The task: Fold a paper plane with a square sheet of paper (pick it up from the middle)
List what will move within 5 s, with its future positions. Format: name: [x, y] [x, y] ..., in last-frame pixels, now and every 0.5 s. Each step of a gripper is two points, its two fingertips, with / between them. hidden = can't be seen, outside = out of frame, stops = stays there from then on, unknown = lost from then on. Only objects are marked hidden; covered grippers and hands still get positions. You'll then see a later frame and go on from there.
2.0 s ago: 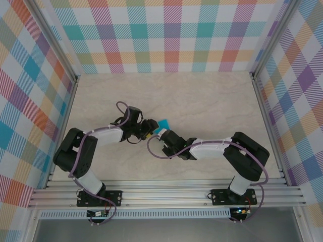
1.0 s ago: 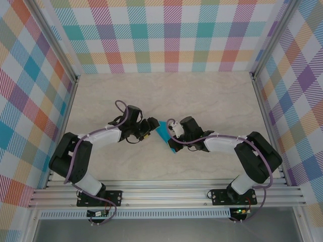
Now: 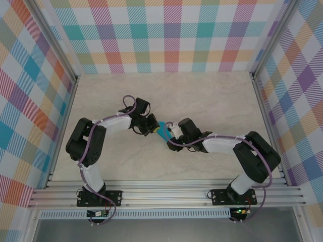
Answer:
robot's left gripper: [159, 129]/[159, 129] [159, 129]/[159, 129] [159, 130]/[159, 130] [160, 129]/[160, 129] [159, 130]/[159, 130] [153, 135]/[160, 128] [145, 130]/[155, 122] [146, 134]/[153, 129] [152, 134]/[158, 130] [161, 135]/[167, 132] [165, 137]/[170, 134]

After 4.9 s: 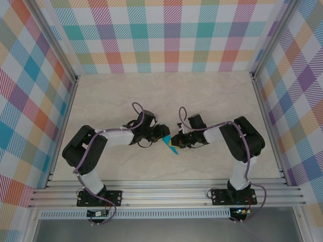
robot's right gripper: [169, 145]/[169, 145] [169, 145]/[169, 145] [169, 144]/[170, 144] [171, 146]/[172, 146] [172, 147]/[172, 148] [173, 148]/[174, 149] [171, 145]/[173, 146] [173, 148]/[173, 148] [173, 148]/[175, 149] stops

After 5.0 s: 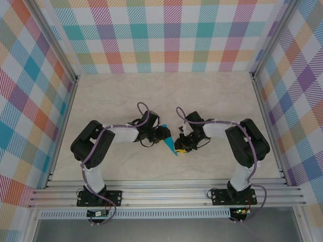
robot's right gripper: [174, 150]/[177, 151] [174, 150]/[176, 151] [175, 151]/[176, 152] [175, 152]/[177, 152] [178, 148]/[180, 148] [170, 146]/[170, 146] [171, 150]/[171, 150] [172, 151]/[172, 151] [174, 153]/[174, 153] [177, 157]/[177, 157] [176, 151]/[176, 151]

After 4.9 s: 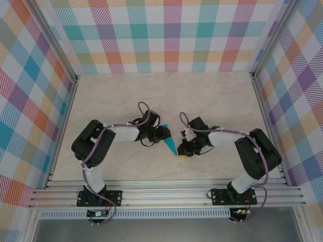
robot's left gripper: [166, 138]/[170, 136] [166, 138]/[170, 136] [166, 138]/[170, 136] [166, 137]/[172, 134] [166, 134]/[172, 131] [163, 133]/[168, 131] [157, 129]/[163, 125] [152, 125]/[157, 122] [152, 117]/[157, 114] [166, 133]/[171, 131] [166, 136]/[170, 133]
robot's right gripper: [178, 155]/[178, 155] [170, 144]/[171, 145] stops

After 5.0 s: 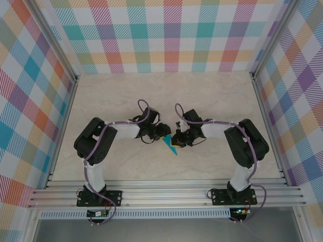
robot's left gripper: [166, 136]/[170, 133] [166, 135]/[170, 133] [166, 135]/[170, 133] [166, 135]/[170, 133] [166, 135]/[170, 133] [166, 135]/[170, 133] [164, 135]/[169, 133] [157, 130]/[161, 127] [150, 125]/[155, 122] [157, 123]/[162, 120] [164, 136]/[169, 134]
robot's right gripper: [171, 145]/[171, 145] [170, 149]/[170, 149] [172, 151]/[172, 151] [174, 154]/[174, 154] [175, 153]/[175, 153] [170, 147]/[171, 147] stops

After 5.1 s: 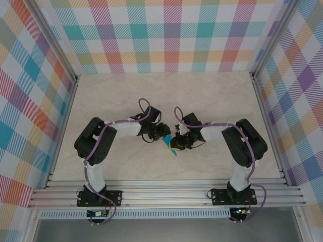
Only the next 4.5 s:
robot's left gripper: [164, 136]/[169, 134] [165, 136]/[169, 134] [164, 136]/[169, 134] [164, 136]/[170, 133] [156, 127]/[167, 124] [157, 133]/[170, 132] [155, 137]/[165, 137] [155, 137]/[158, 137] stops
robot's right gripper: [170, 148]/[170, 148] [172, 151]/[172, 152] [174, 155]/[175, 155] [179, 152]/[181, 153] [187, 148]/[191, 149] [187, 146]/[191, 147] [183, 146]/[187, 147] [174, 143]/[180, 144] [168, 139]/[173, 140] [166, 141]/[171, 142]

